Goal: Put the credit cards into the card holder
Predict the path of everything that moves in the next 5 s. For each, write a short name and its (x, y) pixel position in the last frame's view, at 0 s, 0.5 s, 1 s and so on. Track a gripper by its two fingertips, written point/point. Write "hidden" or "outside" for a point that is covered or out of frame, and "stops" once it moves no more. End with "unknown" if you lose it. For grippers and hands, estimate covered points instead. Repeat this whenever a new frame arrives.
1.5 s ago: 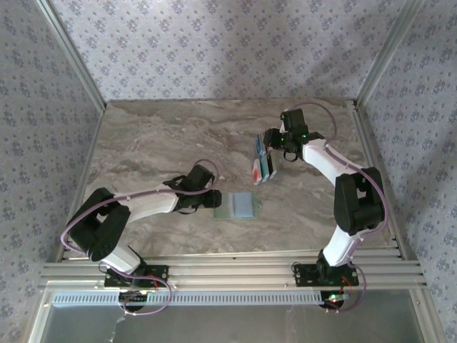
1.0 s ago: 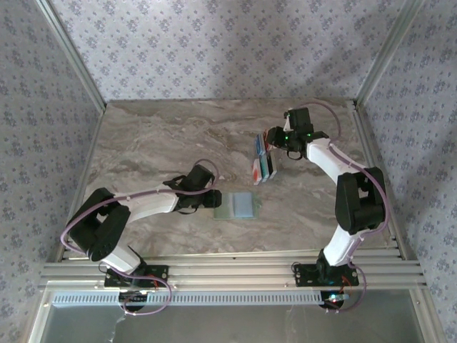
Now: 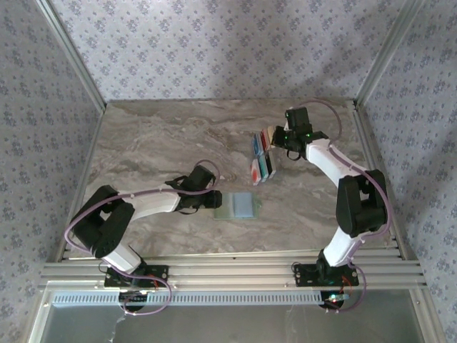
yellow credit card: (271, 136) (265, 153) (259, 170) (254, 185) (253, 201) (251, 209) (243, 211) (241, 208) (239, 208) (239, 206) (243, 202)
robot's right gripper: (276, 137)/(278, 138) (282, 132)/(282, 132) (281, 145)/(281, 145) (261, 188)/(261, 188) (260, 204)/(261, 204) (258, 212)/(259, 212) (250, 214)/(250, 214) (248, 209)/(249, 209) (246, 209)/(246, 209) (246, 207)/(247, 207) (250, 204)/(250, 204)

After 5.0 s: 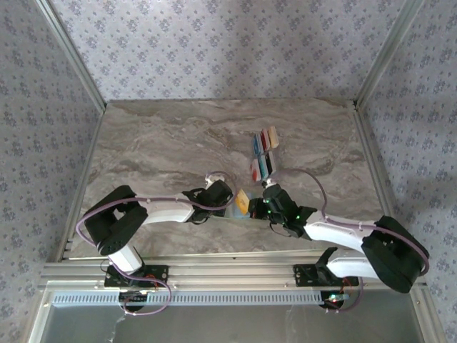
yellow credit card: (243, 202) (241, 203) (239, 204) (235, 204) (231, 203) (229, 203) (229, 204) (228, 205) stops
robot's left gripper: (213, 202)/(222, 203) (213, 202)/(222, 203) (213, 202)/(222, 203) (213, 202)/(223, 204) (209, 208)/(221, 211) (211, 208)/(214, 208) (212, 212)/(214, 212) stops
robot's right gripper: (249, 205)/(250, 205) (245, 205)/(245, 205) (243, 207)/(244, 207) (241, 208)/(241, 208) (237, 207)/(237, 207) (236, 207)/(237, 208) (234, 209)/(234, 209) (233, 212)/(239, 212) (232, 209)/(238, 210) (230, 206)/(236, 206) (232, 204)/(232, 204)

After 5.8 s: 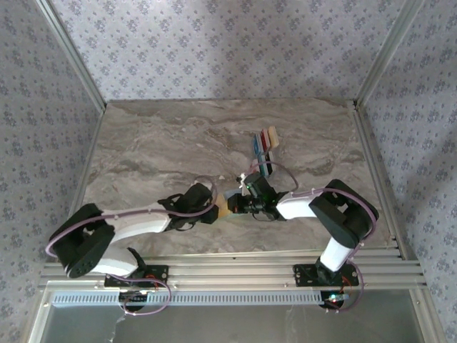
robot's left gripper: (209, 210)/(215, 211) (206, 208)/(206, 208) (207, 211)/(207, 211) stops
robot's right gripper: (227, 205)/(228, 205) (227, 205)/(227, 205) (224, 206)/(224, 206) (226, 204)/(232, 203) (233, 192)/(240, 191) (236, 196)/(243, 194) (237, 194)/(238, 194) (230, 195)/(231, 194) (216, 202)/(222, 201) (217, 199)/(226, 197) (242, 178)/(252, 177)

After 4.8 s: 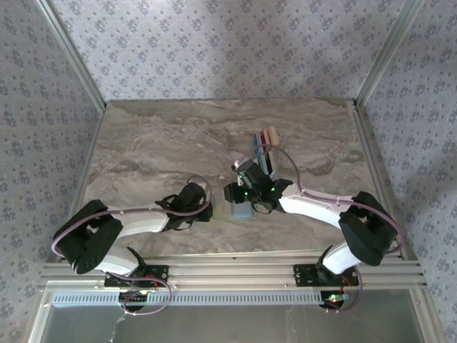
robot's right gripper: (226, 192)/(234, 190) (259, 153)/(272, 154) (274, 130)/(285, 133) (267, 133)/(278, 135) (262, 134)/(271, 136) (263, 134)/(268, 135) (266, 134)/(268, 134) (265, 133)/(269, 134) (266, 130)/(268, 131) (268, 130)/(268, 131) (267, 134)/(268, 134)

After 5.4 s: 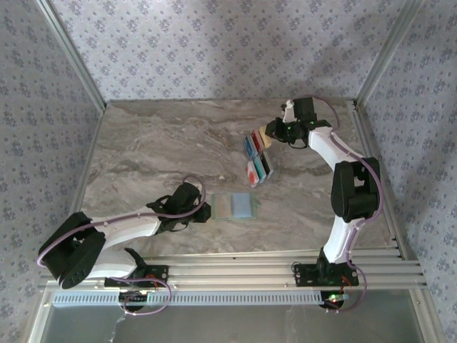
clear rack of colorful cards: (259, 157) (259, 157) (259, 157) (259, 157) (259, 157) (258, 157) (256, 158) (252, 160) stops
yellow credit card: (266, 136) (266, 137) (266, 138) (265, 137) (265, 136) (267, 134) (266, 136) (260, 140) stops
robot's left gripper: (206, 211)/(209, 211) (206, 211)/(209, 211) (208, 208)/(211, 208) (207, 209)/(210, 209) (207, 209)/(210, 209) (207, 207)/(210, 208) (222, 175)/(225, 175) (238, 156)/(240, 156) stops
robot's right gripper: (265, 132)/(268, 133) (265, 131)/(270, 133) (261, 135)/(267, 137) (262, 135)/(266, 137) (262, 132)/(266, 134) (267, 133)/(268, 134) (266, 134)/(267, 135) (261, 138)/(263, 138) (258, 139)/(264, 140) (257, 141)/(264, 144) (257, 138)/(263, 140)

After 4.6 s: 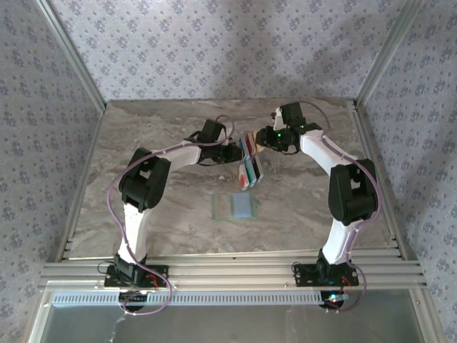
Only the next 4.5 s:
robot's left gripper: (240, 158)/(242, 158) (240, 157)/(242, 156) (241, 146)/(242, 145) (248, 136)/(249, 136) (252, 139)/(253, 139) (252, 140)/(252, 140) (251, 139)/(251, 139) (256, 138)/(257, 137) stops

